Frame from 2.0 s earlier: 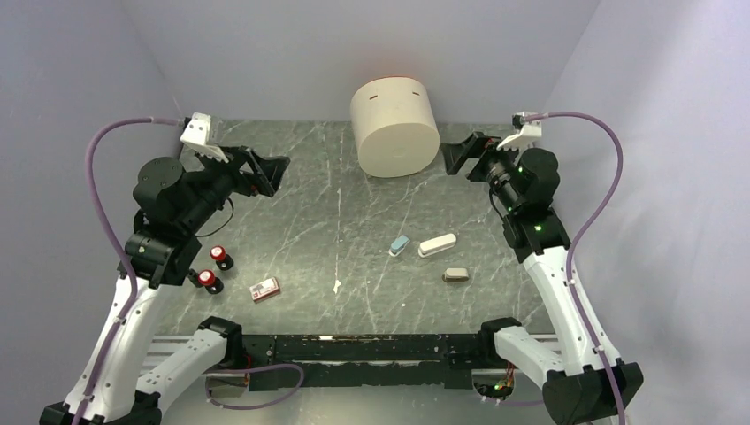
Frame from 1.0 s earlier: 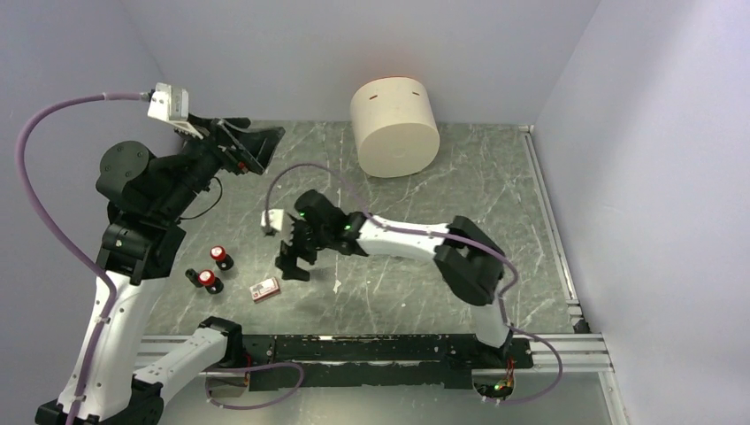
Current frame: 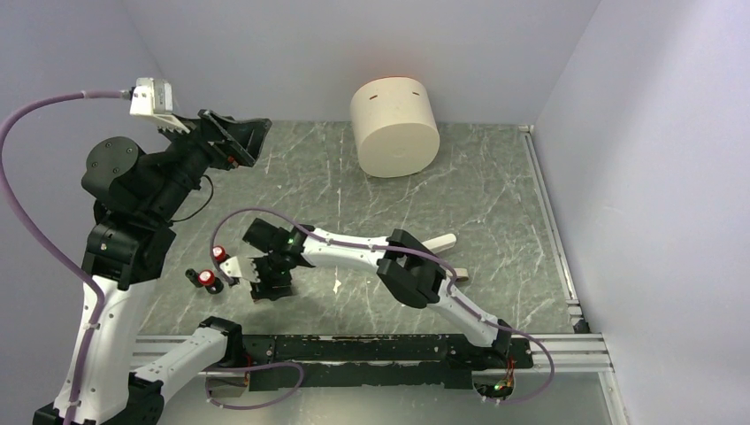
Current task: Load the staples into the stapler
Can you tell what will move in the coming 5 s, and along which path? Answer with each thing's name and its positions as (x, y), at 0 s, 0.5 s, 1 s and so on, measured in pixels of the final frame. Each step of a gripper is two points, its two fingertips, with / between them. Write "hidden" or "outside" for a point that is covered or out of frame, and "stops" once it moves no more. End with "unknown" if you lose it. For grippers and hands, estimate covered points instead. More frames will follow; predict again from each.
red and white staple box: (265, 289) (273, 282) (326, 254) (345, 247) stops
robot's left gripper: (235, 118)/(268, 119) (241, 121)/(273, 121) (269, 142)/(298, 136) (268, 205)/(294, 192) (312, 239)/(323, 232) (327, 241)/(332, 237) (330, 247)/(333, 245) stops
robot's right gripper: (272, 299)/(267, 282) (280, 286)/(279, 274) (338, 255)/(339, 245) (347, 253)/(349, 237) (345, 253)/(347, 239) (344, 253)/(346, 241) (343, 253)/(345, 240) (343, 253)/(345, 241) (340, 253)/(342, 242) (351, 255)/(358, 233) (351, 224)/(373, 214)

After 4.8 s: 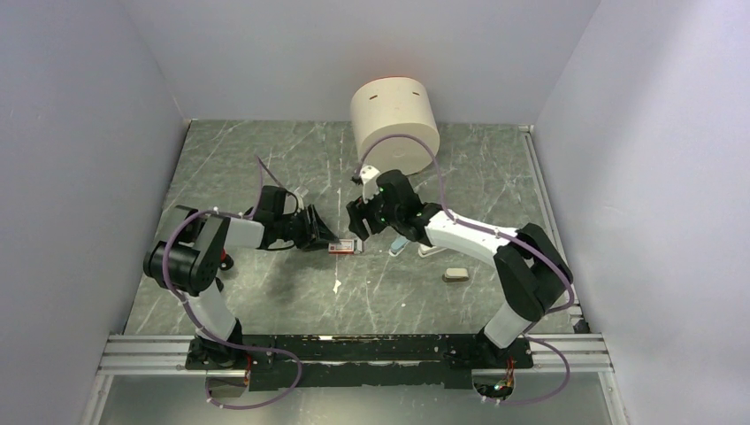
red and white staple box: (342, 247) (341, 247) (341, 247) (341, 247) (341, 247) (341, 247) (342, 247) (335, 241) (322, 234) (316, 232) (311, 231)
robot's left gripper: (331, 247)/(338, 242) (330, 245)/(336, 241) (329, 243)/(335, 239) (329, 244)/(334, 241) (329, 243)/(333, 241) (330, 243)/(333, 241) (331, 246)/(331, 245) (326, 242)/(326, 242) (304, 229)/(304, 229) (287, 226)/(297, 220) (289, 207)/(305, 205)
robot's right gripper: (350, 227)/(366, 214) (351, 230)/(379, 221) (348, 235)/(366, 231) (355, 241)/(367, 239) (355, 244)/(367, 242) (364, 244)/(370, 243) (367, 243)/(367, 243) (370, 236)/(370, 236) (369, 232)/(369, 232) (365, 223)/(382, 225) (398, 221)/(422, 226)

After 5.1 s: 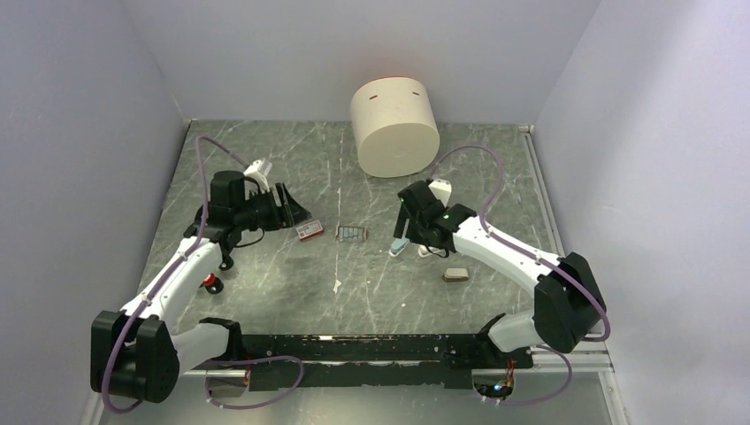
small blue stapler: (398, 245) (398, 245) (398, 246) (396, 248) (390, 254) (389, 254) (388, 254) (386, 256) (381, 255) stops
robot's left gripper: (295, 218)/(310, 215) (295, 227)/(311, 224) (296, 231)/(313, 228) (304, 235)/(323, 234) (320, 241)/(339, 237) (333, 244)/(348, 240) (345, 258)/(359, 254) (366, 270)/(376, 269) (370, 267)/(375, 266) stops
robot's right gripper: (401, 232)/(427, 238) (392, 243)/(410, 251) (390, 243)/(405, 250) (390, 249)/(397, 250) (386, 257)/(397, 256) (388, 259)/(397, 258) (385, 256)/(391, 256) (384, 259)/(390, 260) stops

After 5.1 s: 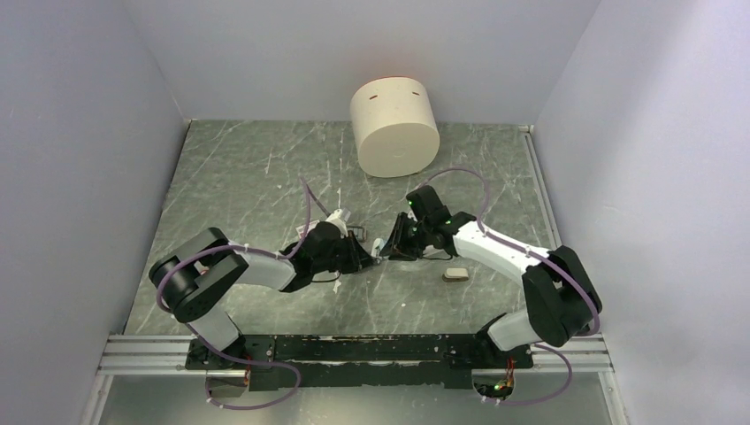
small blue stapler: (381, 250) (386, 249) (386, 248) (385, 250) (382, 251) (379, 250) (380, 247) (379, 239) (379, 231) stops
robot's left gripper: (375, 263)/(376, 263) (381, 263)/(381, 263) (379, 268)/(380, 268) (378, 269)/(380, 269) (369, 272)/(373, 268) (368, 272)/(373, 267) (356, 267)/(366, 260) (340, 255)/(354, 248) (337, 256)/(352, 250) (333, 245)/(351, 239) (322, 234)/(342, 229)
robot's right gripper: (383, 254)/(389, 256) (393, 246)/(398, 248) (395, 236)/(402, 239) (389, 235)/(400, 239) (375, 248)/(390, 251) (372, 250)/(384, 252) (377, 245)/(387, 246) (376, 229)/(384, 229) (374, 228)/(389, 227) (403, 208)/(425, 212) (424, 238)/(445, 249)

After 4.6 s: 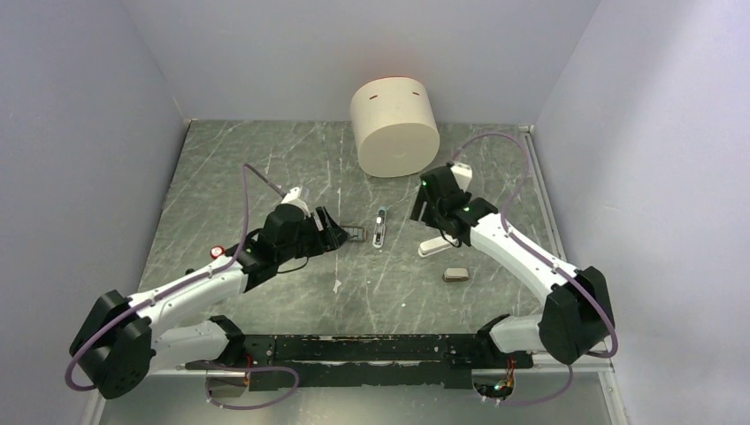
white stapler: (437, 244) (437, 244) (431, 244) (425, 243) (422, 243) (418, 244) stops
robot's left gripper: (329, 240)/(348, 235) (322, 234)/(342, 230) (325, 237)/(346, 234) (335, 241)/(354, 237) (340, 243)/(360, 239) (352, 253)/(370, 249) (390, 265)/(402, 262) (403, 268)/(410, 265) (404, 265)/(407, 264) stops
robot's right gripper: (418, 212)/(442, 220) (422, 241)/(440, 252) (416, 244)/(425, 248) (407, 249)/(423, 252) (409, 246)/(424, 250) (410, 248)/(419, 250) (411, 256)/(419, 258) (410, 258)/(417, 262) (408, 255)/(415, 260) (410, 255)/(417, 259) (428, 233)/(435, 237)

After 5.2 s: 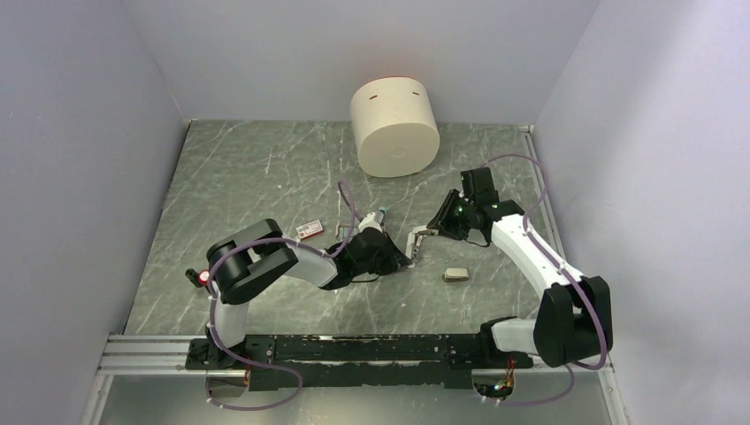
robot's right gripper: (430, 227)/(438, 231) (430, 208)/(437, 211) (428, 204)/(435, 207) (427, 208)/(434, 211) (420, 213)/(428, 215) (416, 217)/(425, 219) (414, 210)/(423, 211) (410, 206)/(420, 206) (407, 207)/(416, 206) (407, 211)/(417, 211) (409, 216)/(419, 216)

